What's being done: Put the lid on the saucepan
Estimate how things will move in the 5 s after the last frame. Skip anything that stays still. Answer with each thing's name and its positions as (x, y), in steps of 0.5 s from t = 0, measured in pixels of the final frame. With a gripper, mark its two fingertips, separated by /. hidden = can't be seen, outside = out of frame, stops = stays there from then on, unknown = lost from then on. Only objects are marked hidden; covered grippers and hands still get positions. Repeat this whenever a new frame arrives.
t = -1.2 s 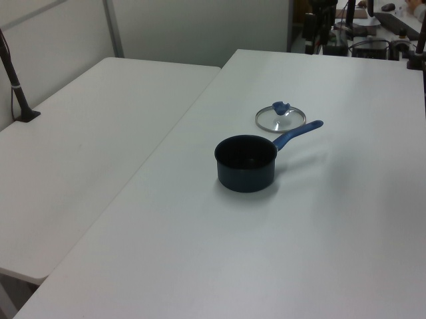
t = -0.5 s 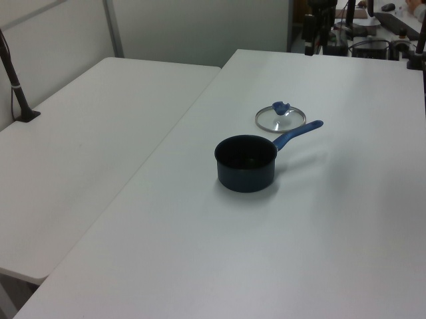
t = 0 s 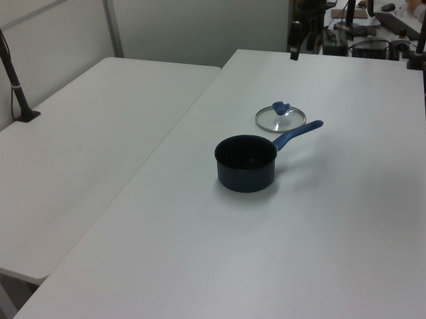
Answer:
glass lid with blue knob: (281, 118) (281, 118) (281, 118) (281, 117) (282, 114) (282, 103) (269, 100) (256, 126) (252, 140) (244, 150) (244, 151)
gripper: (309, 51)/(295, 60) (294, 70)/(277, 79) (289, 94)/(275, 105) (287, 102)/(275, 112) (284, 104)/(276, 111) (288, 89)/(279, 95) (270, 85)/(262, 93) (257, 111)/(249, 120) (253, 124)/(246, 135) (245, 135)/(237, 146) (246, 133)/(236, 147)

